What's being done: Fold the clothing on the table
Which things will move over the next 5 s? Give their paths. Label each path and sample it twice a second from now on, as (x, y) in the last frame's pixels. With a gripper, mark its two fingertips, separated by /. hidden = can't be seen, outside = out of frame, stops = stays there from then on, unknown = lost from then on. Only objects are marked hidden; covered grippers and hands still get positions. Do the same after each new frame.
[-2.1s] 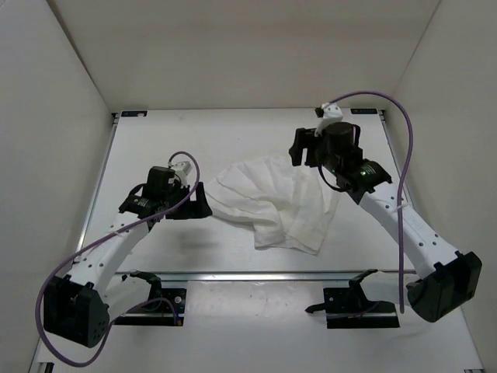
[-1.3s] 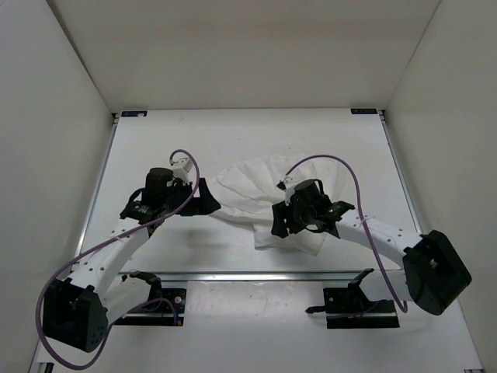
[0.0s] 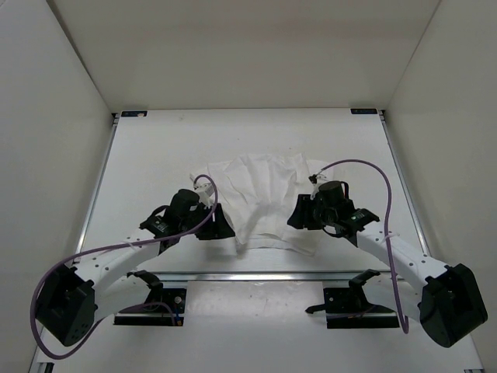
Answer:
white pleated skirt: (268, 199) (268, 199) (269, 199) (267, 196) (260, 188) (256, 170) (254, 150) (251, 177) (256, 196) (261, 217) (265, 216)
robot's left gripper: (223, 234)/(236, 234) (242, 239)/(242, 239) (238, 234)/(239, 234) (236, 235)/(237, 235) (207, 159)/(208, 159) (206, 154)/(207, 154) (208, 108)/(210, 108) (213, 232)/(214, 231) (213, 235)/(214, 235) (207, 255)/(208, 254) (211, 224)/(213, 223)
robot's right gripper: (288, 222)/(296, 222) (297, 224)/(306, 225) (308, 240)/(318, 243) (305, 248)/(306, 248) (315, 169)/(315, 169) (310, 148)/(310, 148) (303, 105)/(303, 105) (300, 221)/(300, 221) (306, 233)/(306, 233) (312, 252)/(312, 252) (317, 230)/(317, 230)

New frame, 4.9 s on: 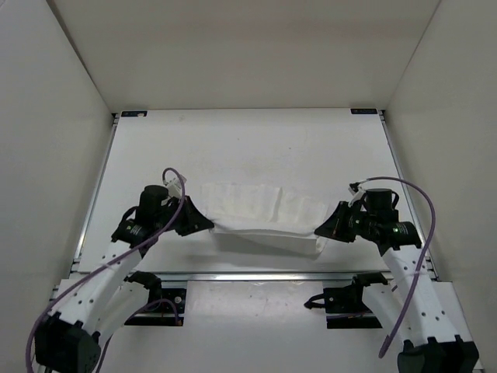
white pleated skirt: (264, 218) (272, 204) (272, 190) (272, 190) (272, 190) (272, 203) (275, 203) (258, 200) (250, 203) (248, 204) (245, 202)
robot's left gripper: (211, 225)/(212, 224) (221, 178)/(228, 174) (207, 178)/(221, 169) (212, 190)/(228, 183) (221, 193)/(221, 193) (223, 221)/(223, 221) (225, 222)/(225, 222) (227, 221)/(227, 221) (226, 221)/(226, 221) (222, 224)/(224, 223) (208, 225)/(217, 220)
robot's right gripper: (317, 232)/(317, 232) (320, 193)/(321, 194) (325, 183)/(335, 189) (321, 207)/(331, 214) (318, 218)/(327, 226) (316, 218)/(323, 226) (322, 213)/(322, 213) (265, 188)/(265, 188) (234, 211)/(234, 211) (221, 213)/(226, 211) (239, 192)/(241, 191)

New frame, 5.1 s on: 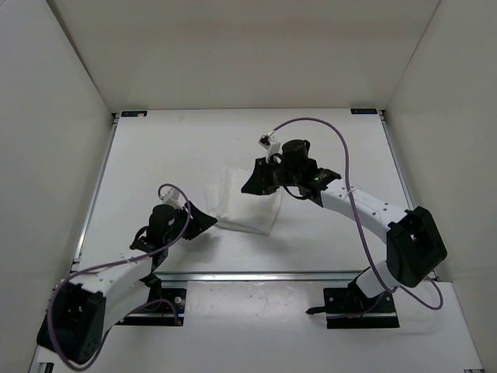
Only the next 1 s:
robot's left gripper: (207, 224)/(216, 219) (191, 214)/(201, 207) (189, 216)/(204, 208)
robot's right gripper: (241, 191)/(242, 191) (223, 215)/(223, 215) (227, 217)/(227, 217)

